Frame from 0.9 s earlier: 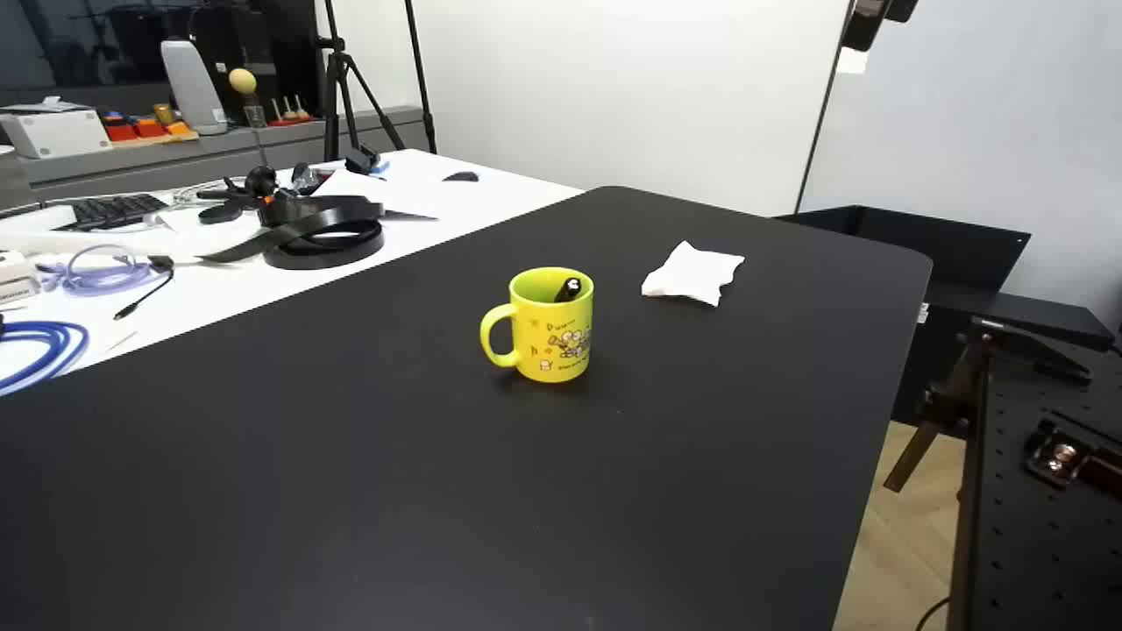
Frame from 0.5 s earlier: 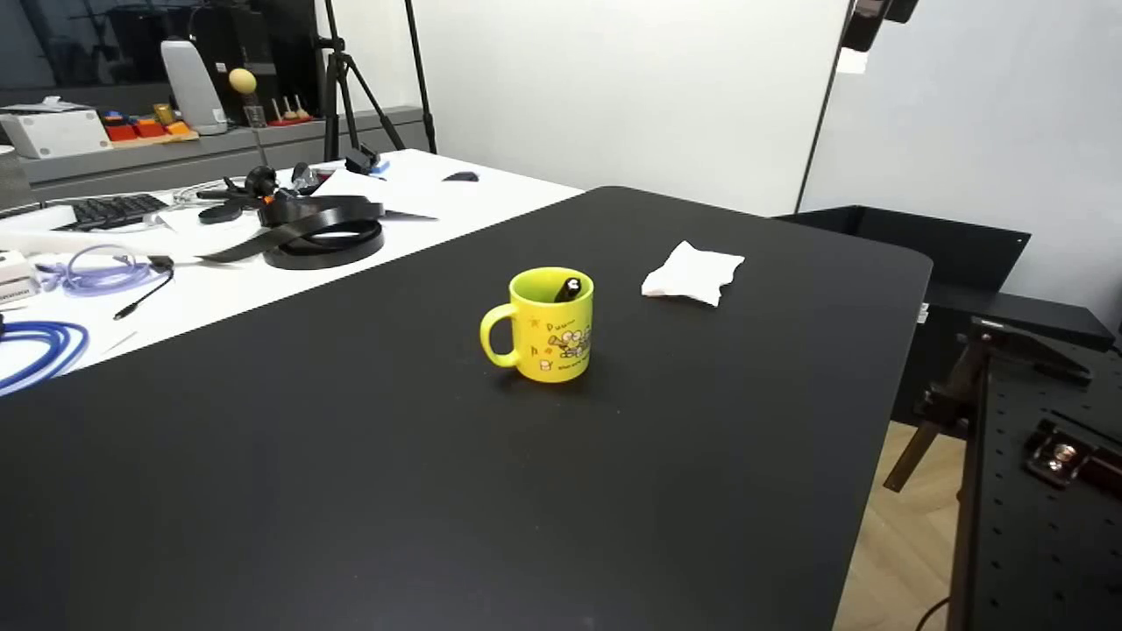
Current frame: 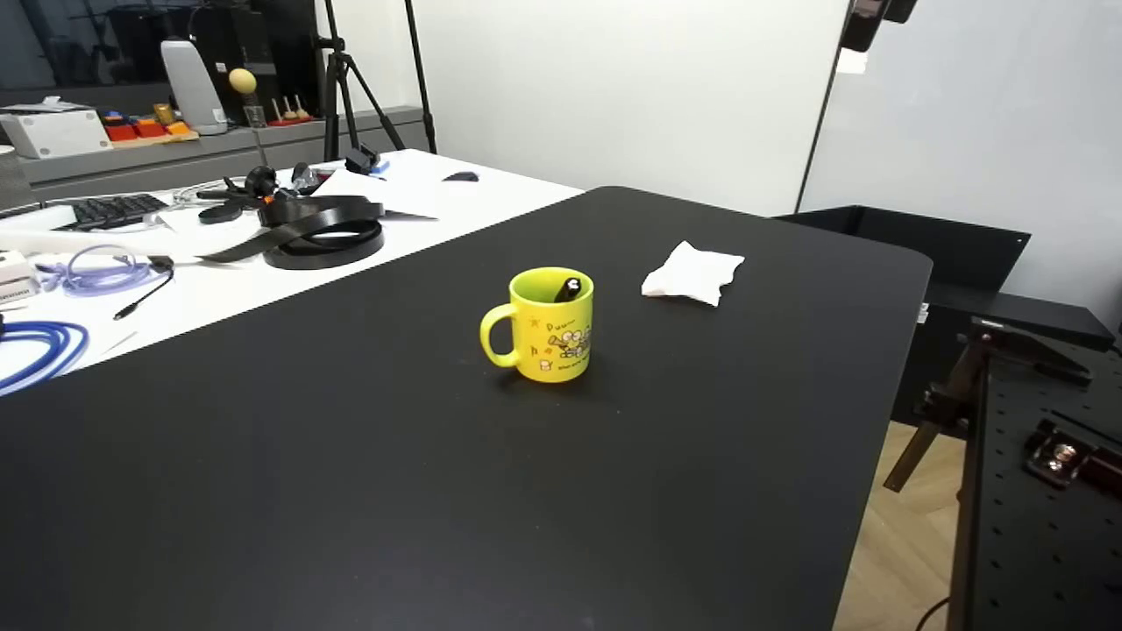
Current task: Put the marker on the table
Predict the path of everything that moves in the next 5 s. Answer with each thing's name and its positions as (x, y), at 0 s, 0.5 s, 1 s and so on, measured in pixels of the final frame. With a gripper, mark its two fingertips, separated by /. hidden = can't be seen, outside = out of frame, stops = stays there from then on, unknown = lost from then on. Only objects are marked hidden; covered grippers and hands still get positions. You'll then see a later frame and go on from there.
black and grey marker: (549, 317) (549, 317) (549, 317) (549, 317) (549, 317) (549, 317) (549, 317) (549, 301) (550, 284) (550, 240) (574, 146)
gripper: (892, 14)/(855, 42) (791, 42)/(758, 76) (709, 100)/(674, 140) (716, 120)/(676, 165) (652, 202)/(605, 252) (603, 236)/(552, 282) (593, 255)/(553, 294) (578, 276)/(561, 292) (573, 277)/(561, 288) (569, 213)/(556, 222) (595, 95)/(581, 101)

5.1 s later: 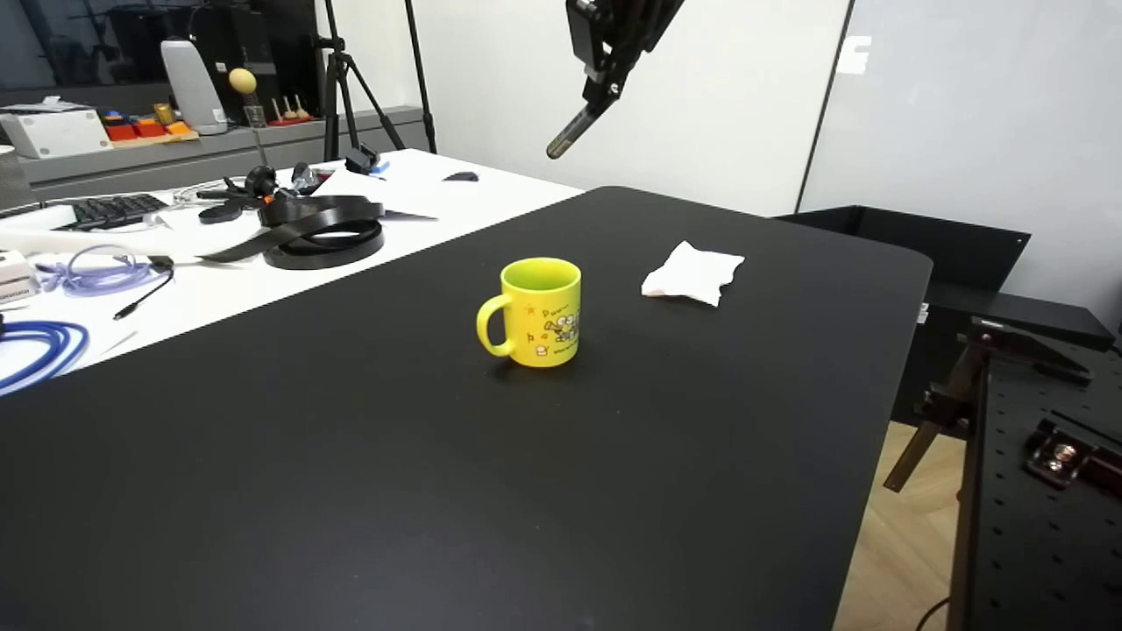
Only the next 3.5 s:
black and grey marker: (582, 121) (585, 197) (562, 239) (587, 235) (614, 247) (619, 283) (618, 307) (619, 308)
gripper: (605, 91)/(591, 97) (619, 169)/(606, 174) (580, 225)/(568, 229) (613, 214)/(602, 217) (640, 226)/(630, 229) (641, 251)/(631, 255) (646, 257)/(619, 273) (665, 230)/(628, 255)

